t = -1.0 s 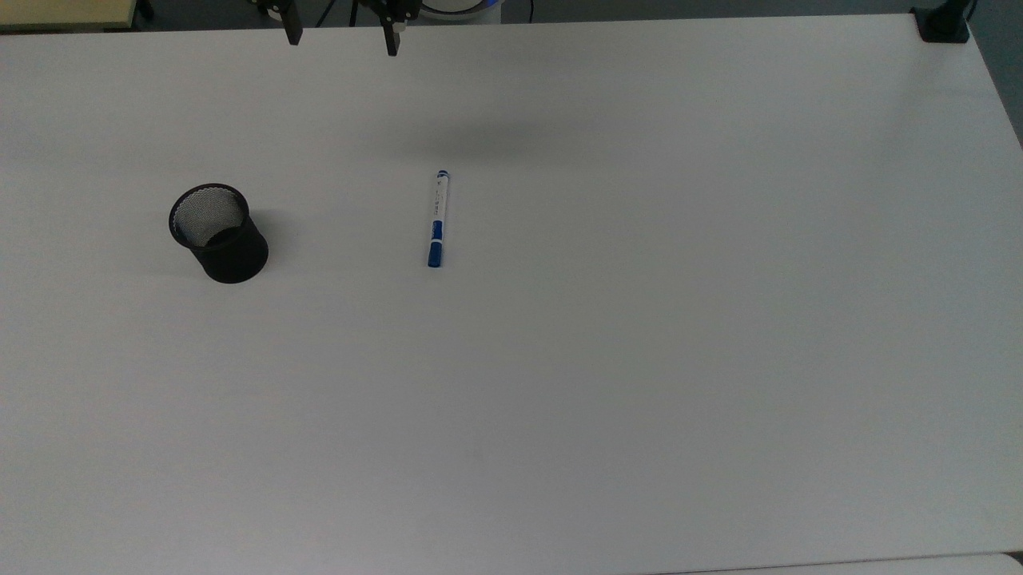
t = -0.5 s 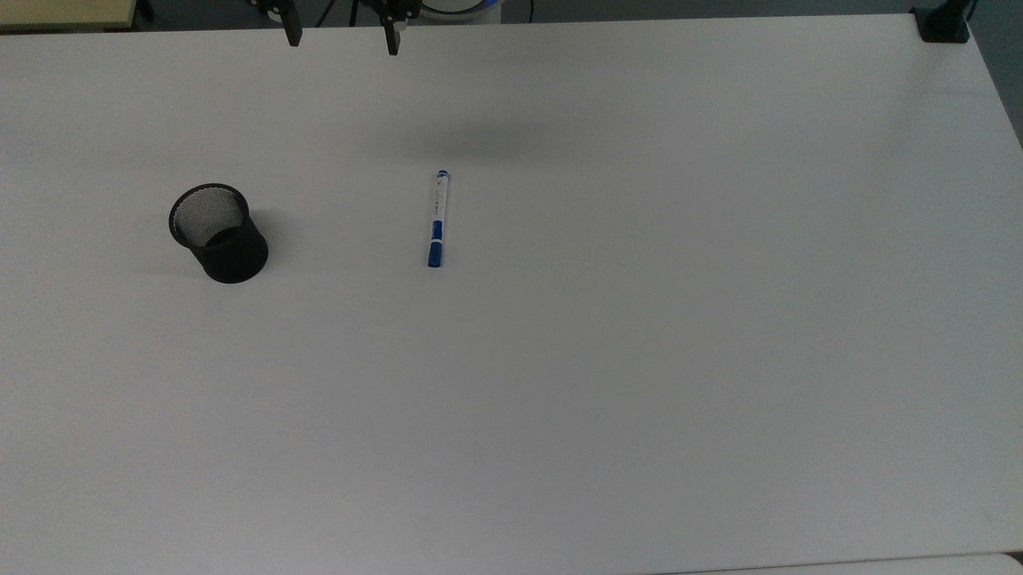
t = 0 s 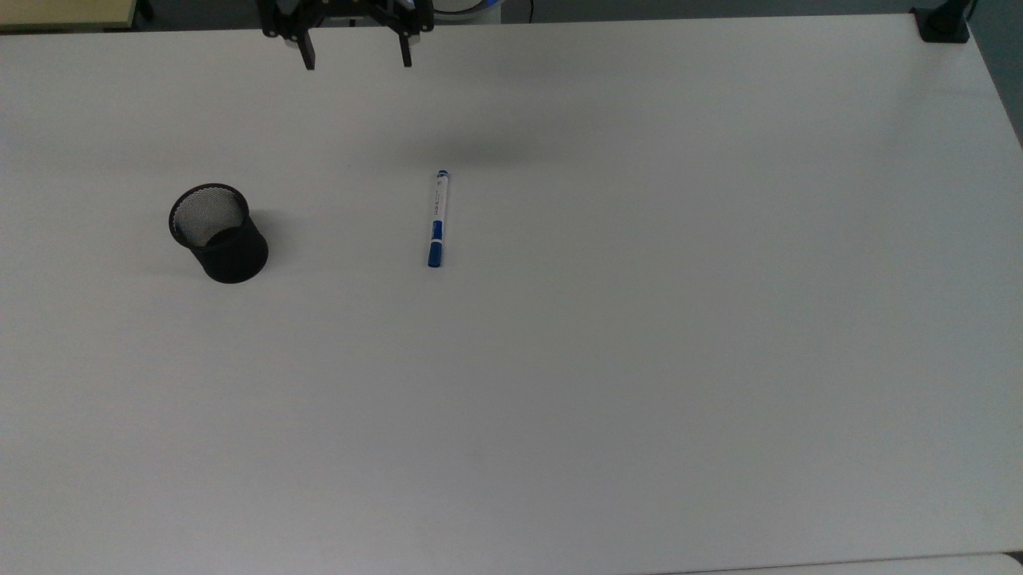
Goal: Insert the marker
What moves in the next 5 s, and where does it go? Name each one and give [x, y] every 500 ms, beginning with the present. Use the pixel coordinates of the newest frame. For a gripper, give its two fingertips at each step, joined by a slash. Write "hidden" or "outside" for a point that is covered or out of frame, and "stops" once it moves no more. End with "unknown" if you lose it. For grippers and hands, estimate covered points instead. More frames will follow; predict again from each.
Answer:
blue and white marker: [438, 219] [438, 219] [438, 219] [438, 219] [436, 219] [390, 208] [251, 176] [172, 195] [186, 229] [204, 238] [207, 237]
gripper: [315, 66]/[403, 62] [368, 162]/[447, 158] [397, 228]/[467, 234] [410, 252]/[464, 259] [432, 259]/[444, 261] [396, 248]/[409, 251] [228, 197]/[244, 200] [151, 223]/[166, 226] [165, 261]/[180, 265] [163, 254]/[195, 262] [139, 206]/[219, 222]

